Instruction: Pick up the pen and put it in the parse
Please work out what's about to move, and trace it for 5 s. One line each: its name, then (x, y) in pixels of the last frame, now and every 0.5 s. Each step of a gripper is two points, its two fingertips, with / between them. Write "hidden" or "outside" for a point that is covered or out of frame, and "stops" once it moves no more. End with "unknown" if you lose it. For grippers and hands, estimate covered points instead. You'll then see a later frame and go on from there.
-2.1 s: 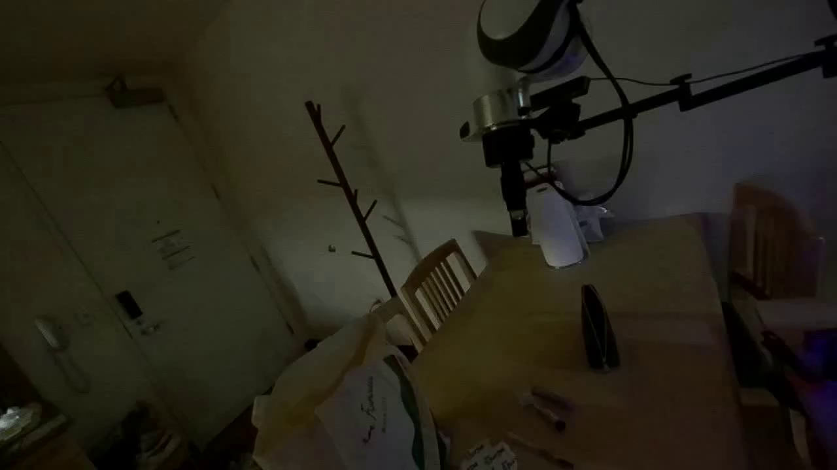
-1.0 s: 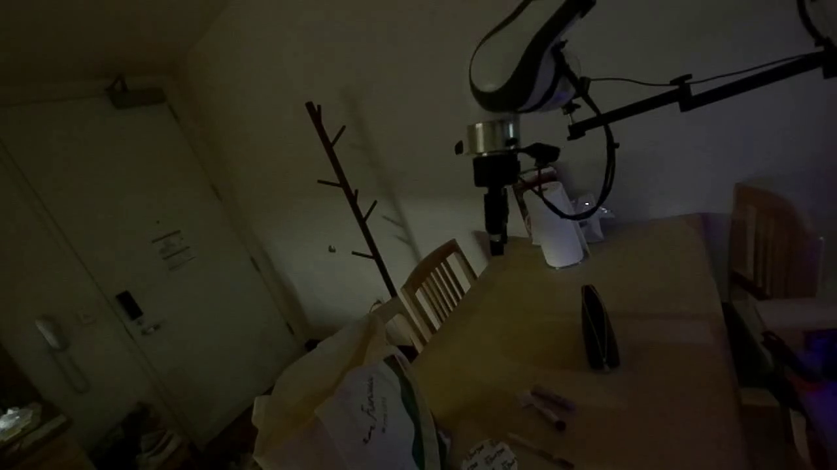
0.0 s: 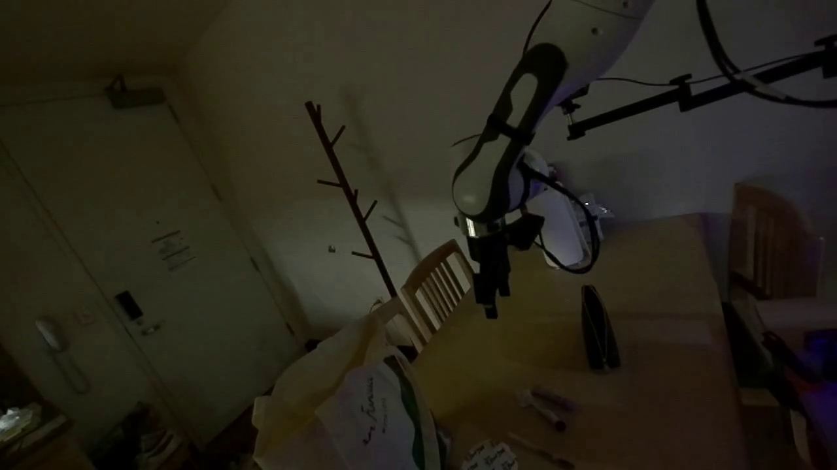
thin pen with dark tip: (540, 450) (540, 450) (540, 450) (540, 450) (540, 450) (540, 450) (540, 450) (542, 448) (547, 440) (549, 433) (551, 428)
gripper: (505, 297)/(493, 317) (515, 339)/(498, 364) (518, 349)/(499, 375) (519, 389)/(501, 418) (533, 414)/(517, 447) (541, 430)/(528, 462) (533, 431)/(525, 457) (524, 438)/(521, 444) (535, 410)/(535, 410) (537, 390)/(533, 399) (523, 390)/(513, 416)

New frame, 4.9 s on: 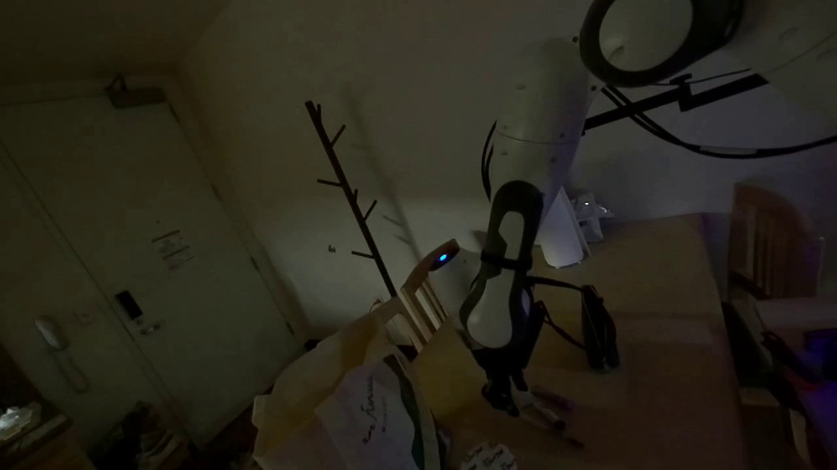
gripper: (524, 391)/(516, 413) (528, 391)/(516, 425) (532, 403)/(520, 436) (530, 414)/(523, 434) (536, 401)/(522, 431) (535, 404)/(518, 435) (534, 407)/(516, 437) (535, 405)/(515, 436) (528, 414)/(517, 432) (522, 421)/(520, 425) (528, 406)/(526, 410)

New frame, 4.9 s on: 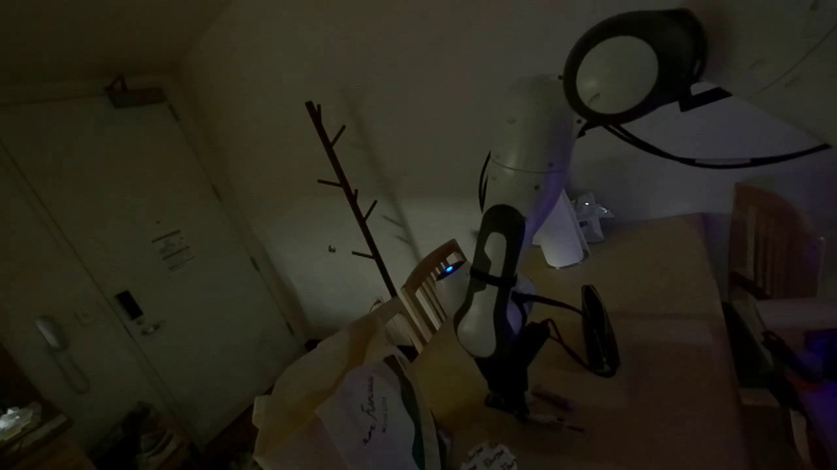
thin pen with dark tip: (549, 422) (553, 395) (558, 368) (561, 345) (562, 343) (562, 340) (558, 342) (585, 337) (600, 332) (603, 328) (605, 325)
gripper: (525, 415)/(522, 419) (533, 372)/(531, 376) (534, 347)/(531, 351) (532, 327)/(528, 330) (533, 322)/(530, 326) (552, 314)/(547, 316) (546, 317)/(542, 319) (583, 310)/(577, 310) (592, 306)/(586, 306) (603, 299)/(597, 299) (604, 295)/(599, 295)

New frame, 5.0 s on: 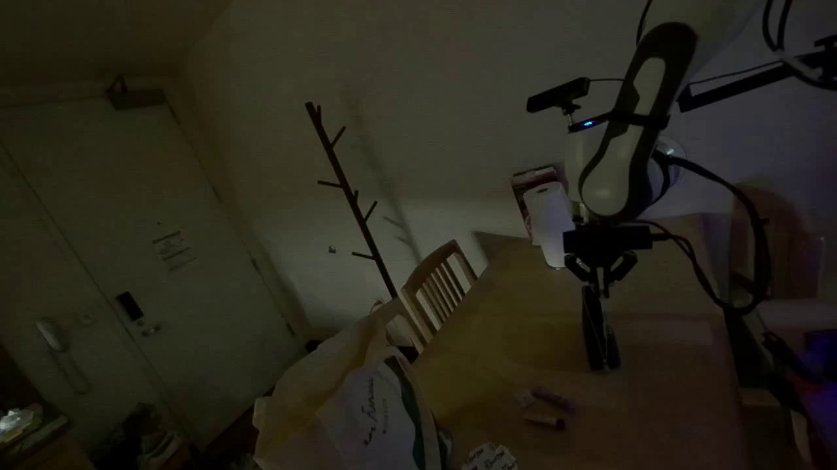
thin pen with dark tip: (605, 325) (601, 312) (600, 308) (590, 305) (598, 308) (602, 311) (600, 321) (596, 333) (592, 344) (591, 329) (590, 302)
gripper: (604, 295)/(599, 295) (598, 282)/(593, 282) (598, 281)/(592, 280) (586, 279)/(581, 278) (606, 284)/(601, 283) (610, 290)/(604, 289) (606, 296)/(600, 295) (595, 317)/(590, 317) (589, 321)/(584, 320) (592, 302)/(587, 301) (590, 279)/(586, 278)

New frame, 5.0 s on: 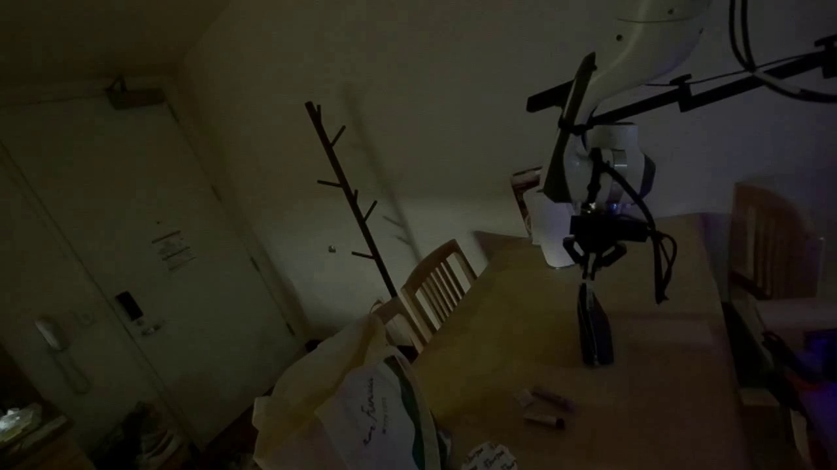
gripper: (590, 279)/(586, 278) (576, 273)/(571, 273) (580, 278)/(575, 277) (591, 285)/(586, 284) (598, 294)/(592, 293) (599, 297)/(594, 297) (595, 294)/(590, 293) (591, 289)/(586, 289) (586, 280)/(581, 279) (583, 268)/(579, 268) (588, 264)/(583, 264)

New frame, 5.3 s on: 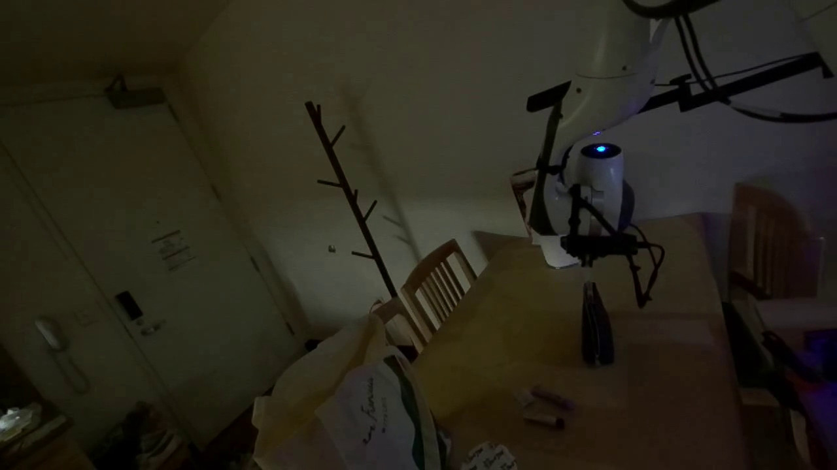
thin pen with dark tip: (588, 286) (586, 286) (575, 281) (570, 281) (571, 283) (577, 280) (580, 271) (578, 266) (583, 272) (587, 278) (591, 300)
gripper: (588, 265)/(583, 265) (586, 263)/(582, 263) (572, 262)/(567, 262) (570, 262)/(566, 262) (570, 264)/(566, 264) (575, 262)/(571, 261) (580, 244)/(576, 244) (572, 236)/(568, 236) (587, 246)/(583, 246) (587, 251)/(583, 251) (594, 289)/(589, 289)

